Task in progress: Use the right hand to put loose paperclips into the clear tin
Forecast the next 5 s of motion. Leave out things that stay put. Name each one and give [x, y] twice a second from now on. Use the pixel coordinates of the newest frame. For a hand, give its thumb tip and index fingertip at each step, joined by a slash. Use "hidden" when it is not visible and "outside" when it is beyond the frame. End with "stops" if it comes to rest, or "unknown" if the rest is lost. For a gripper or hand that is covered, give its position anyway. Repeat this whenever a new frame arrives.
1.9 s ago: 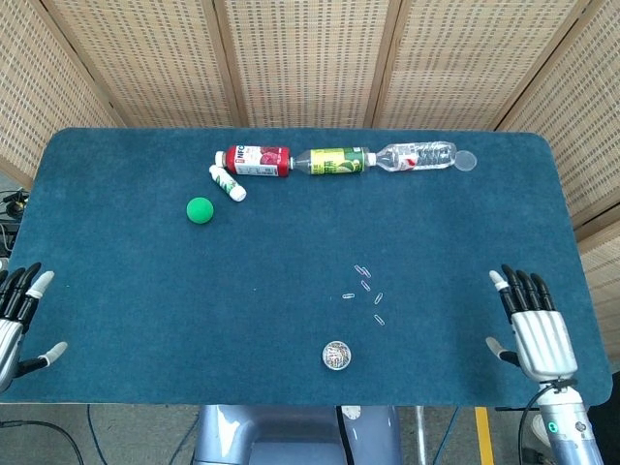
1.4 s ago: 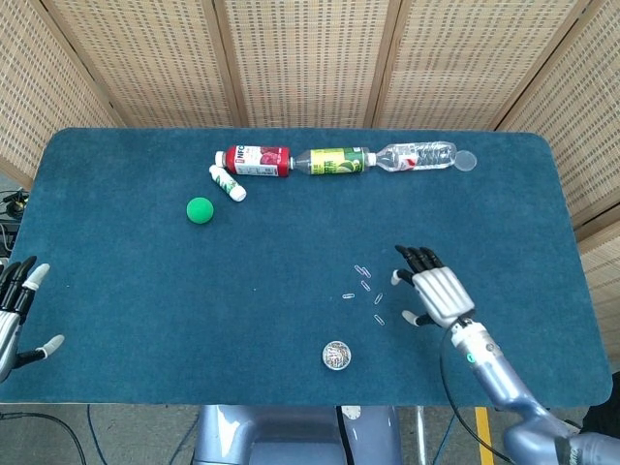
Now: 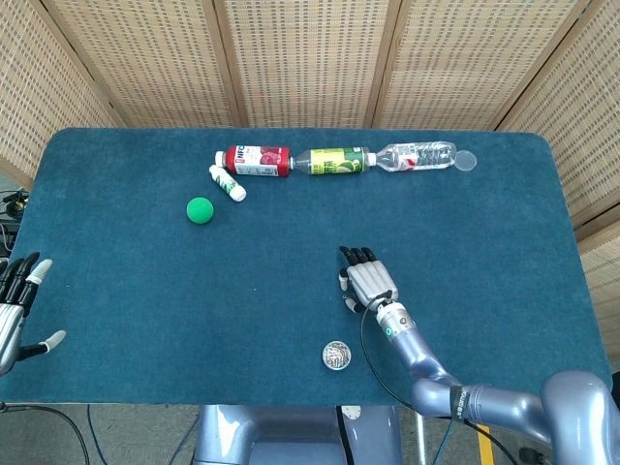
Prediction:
silver paperclip: [349, 296] [349, 296] [349, 296] [348, 296] [347, 296] [341, 318] [336, 345] hidden [334, 356] stops
right robot hand: [347, 299]/[344, 289] [348, 298]/[346, 290] [349, 297]/[347, 291] [348, 297]/[348, 293] [347, 298]/[347, 294] [343, 319]/[341, 316] [336, 351]/[334, 347] [333, 357]/[331, 353] [336, 357]/[330, 348] [342, 341]/[335, 331] [376, 329]/[371, 319]

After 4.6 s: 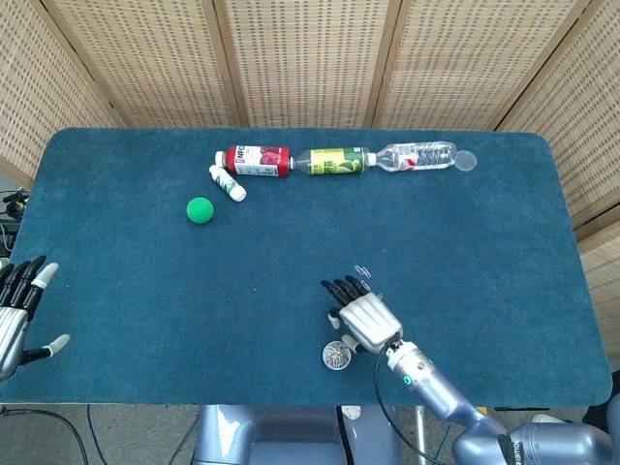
right robot hand: [344, 337]/[336, 326] [385, 327]/[380, 317] [381, 337]/[374, 327] [391, 328]/[386, 318] [388, 319]/[384, 309] [382, 317]/[377, 308] stops

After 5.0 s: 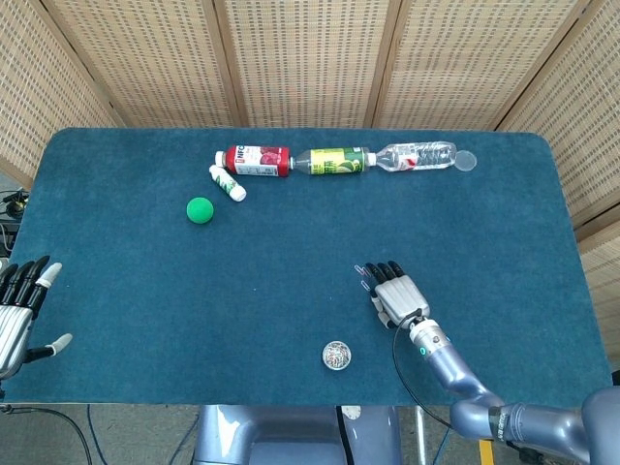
silver paperclip: [381, 312] [357, 326] hidden hidden hidden [332, 357] stops
right robot hand: [380, 314]/[380, 310] [356, 328]/[356, 325] [332, 347]/[330, 342] [327, 354]/[325, 349] [330, 355]/[326, 350] [331, 350]/[324, 341] [363, 318]/[359, 308] [381, 300]/[378, 291] [379, 303]/[375, 295] [380, 303]/[377, 296] [387, 307]/[382, 297]

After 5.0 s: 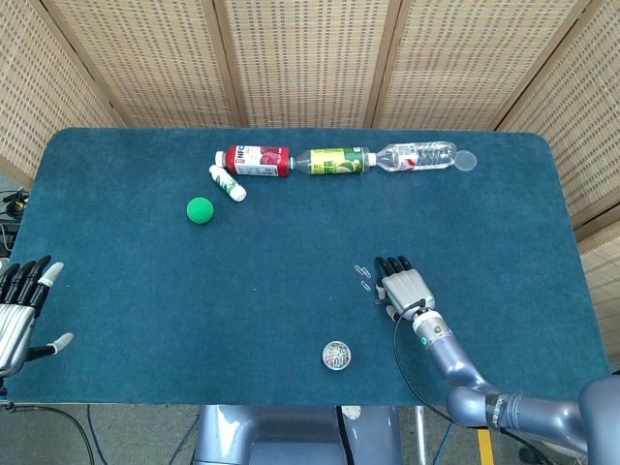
silver paperclip: [380, 301] [380, 301] [380, 301] [379, 301] [378, 301] [378, 300] [378, 295] [372, 297] [356, 320] [338, 352] [335, 357]
right robot hand: [387, 307]/[382, 297] [384, 305]/[380, 297] [382, 305]/[378, 297] [382, 305]/[379, 298] [380, 303]/[379, 298] [380, 302]/[379, 298] [379, 297]/[378, 293] [373, 299]/[371, 295] [357, 322]/[355, 318] [338, 354]/[335, 350] [337, 358]/[329, 353]

